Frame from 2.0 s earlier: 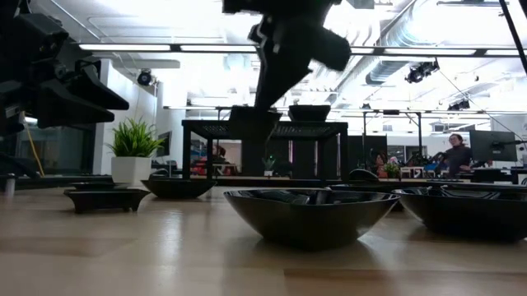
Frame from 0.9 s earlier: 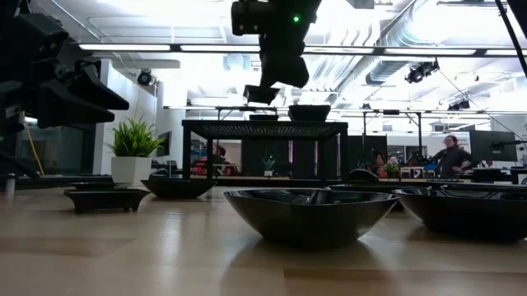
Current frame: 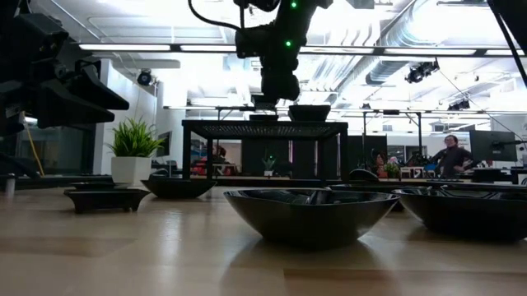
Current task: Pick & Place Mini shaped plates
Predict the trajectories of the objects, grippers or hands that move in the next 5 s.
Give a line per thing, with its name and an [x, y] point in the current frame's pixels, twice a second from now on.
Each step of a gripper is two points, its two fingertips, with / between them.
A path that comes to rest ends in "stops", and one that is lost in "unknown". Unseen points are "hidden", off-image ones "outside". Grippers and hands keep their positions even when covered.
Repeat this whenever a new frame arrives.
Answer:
small black footed plate: [264, 103] [263, 108] [262, 109] [262, 112] [263, 115] stops
robot's right gripper: [265, 97]/[265, 97] [262, 103]/[262, 103] [261, 103]/[261, 103] [262, 106]/[262, 106] [263, 107]/[263, 106] [263, 108]/[263, 104] [249, 100]/[249, 95] [223, 74]/[221, 74] [207, 101]/[201, 97] [167, 154]/[162, 144] [133, 177]/[127, 166]

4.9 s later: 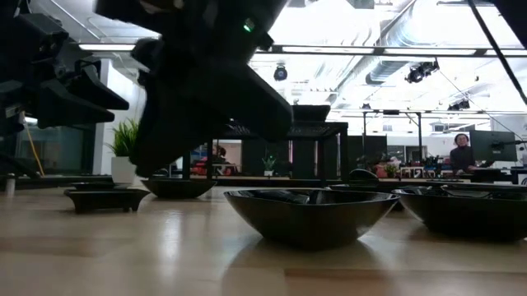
small black footed plate: [107, 200] [107, 200] [107, 200] [107, 200] [107, 200] [107, 200] [106, 199] [103, 198] [105, 195] [111, 176] [119, 150]
robot's right gripper: [140, 174]/[134, 164] [125, 182]/[120, 171] [118, 194]/[114, 182] [116, 195]/[112, 183] [116, 208]/[113, 196] [118, 209]/[114, 197] [117, 205]/[116, 201] [117, 203]/[117, 202] [116, 196]/[116, 196] [117, 189]/[117, 189] [128, 148]/[128, 148]

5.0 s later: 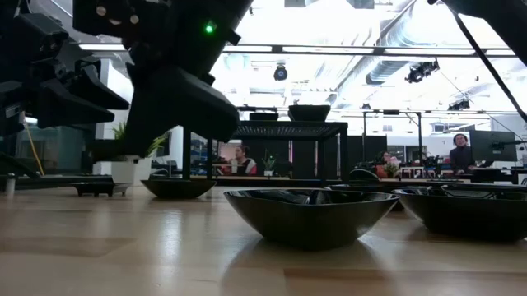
small black footed plate: [119, 150] [144, 125] [186, 107] [234, 92] [256, 80] [262, 87] [253, 86] [257, 87] [248, 80] [246, 75] [263, 87]
robot's right gripper: [128, 148]/[128, 148] [151, 120]/[151, 119] [203, 107]/[203, 107] [241, 88]/[241, 88] [262, 78]/[262, 78] [267, 83]/[267, 83] [257, 81]/[257, 81] [263, 84]/[263, 84] [250, 74]/[250, 74] [247, 71]/[247, 71] [266, 83]/[266, 83]

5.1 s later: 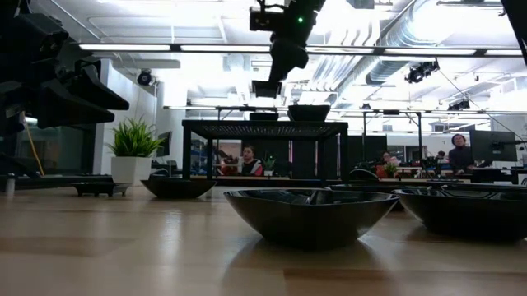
small black footed plate: [266, 89] [263, 103] [262, 106] [264, 110] [263, 115] stops
robot's right gripper: [268, 85]/[268, 85] [265, 100]/[265, 100] [263, 105]/[263, 105] [266, 108]/[266, 108] [264, 108]/[264, 107] [267, 105]/[267, 102] [279, 89]/[279, 87] [295, 92]/[294, 91] [306, 85]/[302, 83] [291, 70]/[288, 65] [284, 70]/[283, 68]

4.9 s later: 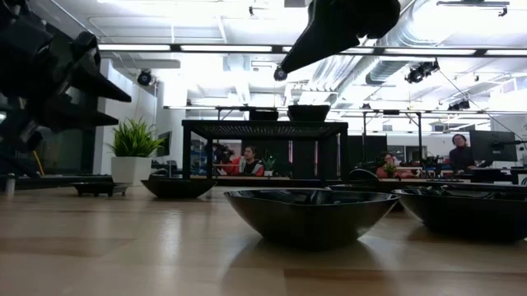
small black footed plate: [100, 188] [100, 188] [100, 188] [100, 188] [100, 188] [100, 188] [100, 188] [100, 188] [100, 188] [108, 185] [122, 178]
robot's left gripper: [129, 97]/[117, 118] [122, 92]/[104, 109] [125, 97]/[125, 94] [97, 92]/[96, 88] [82, 122]/[87, 120] [83, 145]/[92, 141] [77, 168]/[88, 162] [80, 180]/[93, 173] [87, 185]/[101, 179] [86, 189]/[96, 185] [92, 187]/[93, 186]
robot's right gripper: [283, 69]/[283, 67] [284, 70]/[283, 68] [286, 71]/[284, 71] [286, 71]/[284, 71] [288, 69]/[286, 72] [294, 73]/[290, 76] [297, 73]/[293, 77] [297, 74]/[293, 77] [299, 74]/[295, 77] [306, 81]/[301, 83] [306, 82]/[301, 84]

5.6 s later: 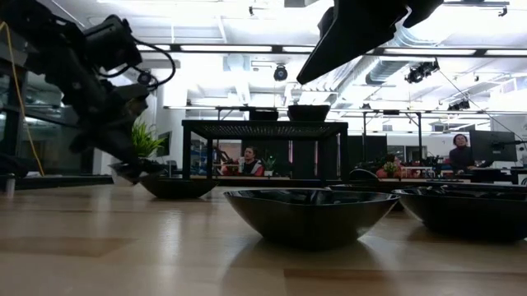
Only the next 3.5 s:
small black footed plate: [137, 171] [173, 125] [191, 105] [208, 85] [211, 86] [213, 88] stops
robot's left gripper: [138, 164]/[138, 164] [167, 118]/[167, 118] [181, 94]/[181, 94] [200, 81]/[200, 81] [209, 81]/[210, 81] [208, 82]/[208, 82] [207, 84]/[207, 84] [206, 86]/[206, 86]
robot's right gripper: [304, 79]/[299, 81] [282, 56]/[276, 56] [256, 80]/[255, 61] [225, 74]/[230, 51] [224, 92]/[224, 68] [217, 111]/[215, 86] [211, 109]/[212, 85] [216, 109]/[216, 94]

